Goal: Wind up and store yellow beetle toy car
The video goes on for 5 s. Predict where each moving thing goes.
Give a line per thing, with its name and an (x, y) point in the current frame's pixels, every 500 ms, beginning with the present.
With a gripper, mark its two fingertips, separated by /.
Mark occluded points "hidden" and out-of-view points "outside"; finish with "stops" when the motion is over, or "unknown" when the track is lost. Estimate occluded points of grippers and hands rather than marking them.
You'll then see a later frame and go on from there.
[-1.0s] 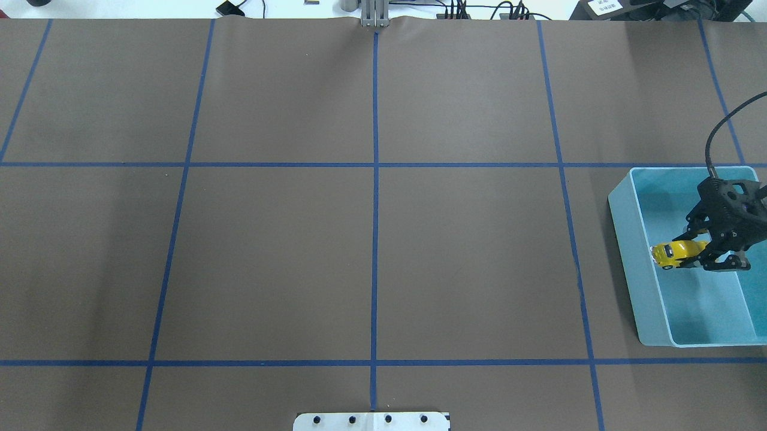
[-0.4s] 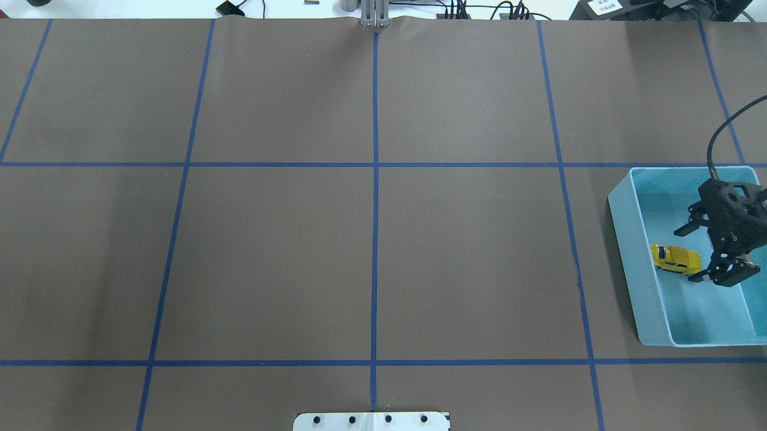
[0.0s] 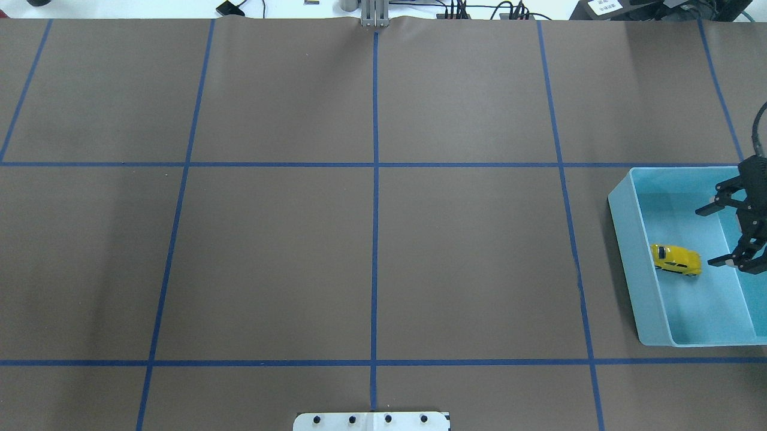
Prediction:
robot's right gripper: (728, 270)/(715, 221) (766, 222)/outside outside outside outside outside outside outside outside outside outside

